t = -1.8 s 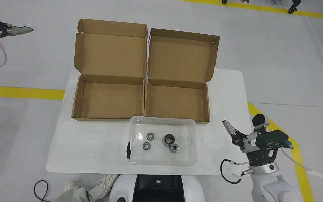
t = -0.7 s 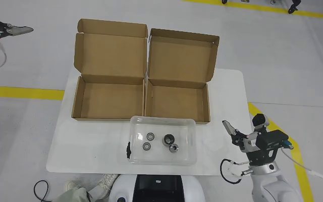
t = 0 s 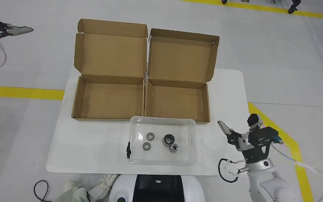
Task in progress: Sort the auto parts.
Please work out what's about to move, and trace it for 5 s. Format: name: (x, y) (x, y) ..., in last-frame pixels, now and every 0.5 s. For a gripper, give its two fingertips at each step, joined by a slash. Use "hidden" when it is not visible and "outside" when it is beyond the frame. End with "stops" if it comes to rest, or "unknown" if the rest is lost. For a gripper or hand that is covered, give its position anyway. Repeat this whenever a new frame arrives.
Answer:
large metal cylindrical bearing: (169, 140) (169, 140) (169, 140) (169, 140) (169, 140) (169, 140) (169, 140) (168, 139) (163, 137) (155, 129) (154, 115)
robot's right gripper: (218, 123)/(253, 114) (180, 134)/(204, 113) (177, 134)/(200, 113) (168, 143)/(186, 116) (162, 152)/(175, 124) (162, 149)/(171, 130) (163, 152)/(174, 130) (163, 148)/(171, 132) (161, 141)/(165, 133) (151, 135)/(155, 126) (150, 122)/(154, 109)

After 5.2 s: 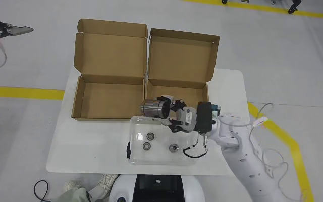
large metal cylindrical bearing: (155, 109) (159, 86) (167, 79) (172, 87) (170, 95) (167, 96) (165, 95) (165, 98) (165, 100) (164, 101) (164, 102)
robot's right gripper: (154, 118)/(157, 103) (159, 97)/(163, 79) (166, 92)/(171, 72) (169, 97)/(175, 80) (165, 103)/(171, 91) (162, 102)/(168, 92) (160, 99)/(165, 91) (162, 102)/(167, 95) (161, 103)/(166, 96) (159, 105)/(165, 96) (153, 111)/(167, 89)

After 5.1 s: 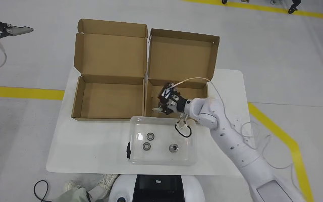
small silver metal cylinder: (174, 148) (174, 148) (174, 148) (174, 148) (173, 148) (173, 147) (173, 147) (163, 132) (152, 114) (144, 89) (150, 87)
robot's right gripper: (153, 112)/(167, 89) (152, 138)/(162, 107) (163, 148)/(173, 123) (167, 153)/(176, 132) (168, 159)/(176, 140) (171, 153)/(176, 143) (169, 150)/(172, 144) (158, 138)/(161, 132) (150, 120)/(153, 112) (140, 96)/(144, 86) (137, 89)/(142, 77)

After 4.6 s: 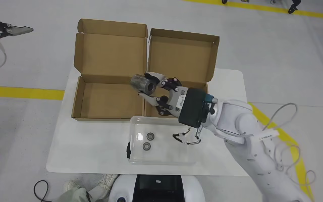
small silver metal cylinder: (143, 84) (151, 87) (158, 90) (168, 94) (177, 99) (179, 101) (178, 103) stops
robot's right gripper: (139, 93)/(143, 82) (138, 89)/(143, 77) (147, 95)/(151, 86) (166, 100)/(169, 94) (173, 102)/(177, 98) (173, 103)/(177, 100) (173, 105)/(178, 101) (167, 105)/(181, 93) (149, 124)/(160, 102) (143, 141)/(152, 114) (144, 144)/(154, 112)

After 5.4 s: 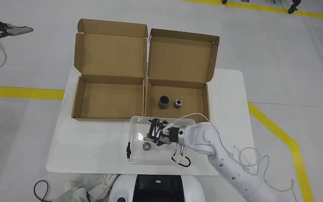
small ring ball bearing: (150, 136) hidden hidden (150, 136) (150, 136) hidden hidden hidden hidden (148, 125) (149, 111)
robot's right gripper: (144, 142)/(150, 121) (146, 144)/(150, 129) (146, 144)/(150, 129) (152, 146)/(156, 131) (152, 146)/(156, 130) (148, 145)/(152, 130) (147, 144)/(150, 131) (146, 142)/(149, 132) (146, 136)/(147, 133) (143, 128)/(144, 125) (144, 114)/(145, 110)

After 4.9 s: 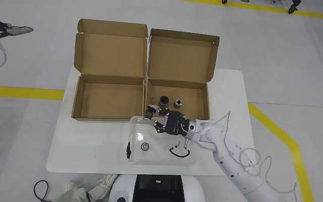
small ring ball bearing: (149, 114) (150, 99) (148, 91) (140, 96) (132, 100) hidden hidden (125, 110) hidden hidden (125, 110)
robot's right gripper: (144, 117)/(145, 113) (146, 103)/(147, 98) (145, 95)/(147, 89) (135, 101)/(136, 97) (126, 103)/(127, 100) (123, 106)/(123, 103) (121, 105)/(123, 101) (116, 107)/(120, 95) (106, 116)/(108, 103) (121, 120)/(124, 106) (143, 136)/(146, 120)

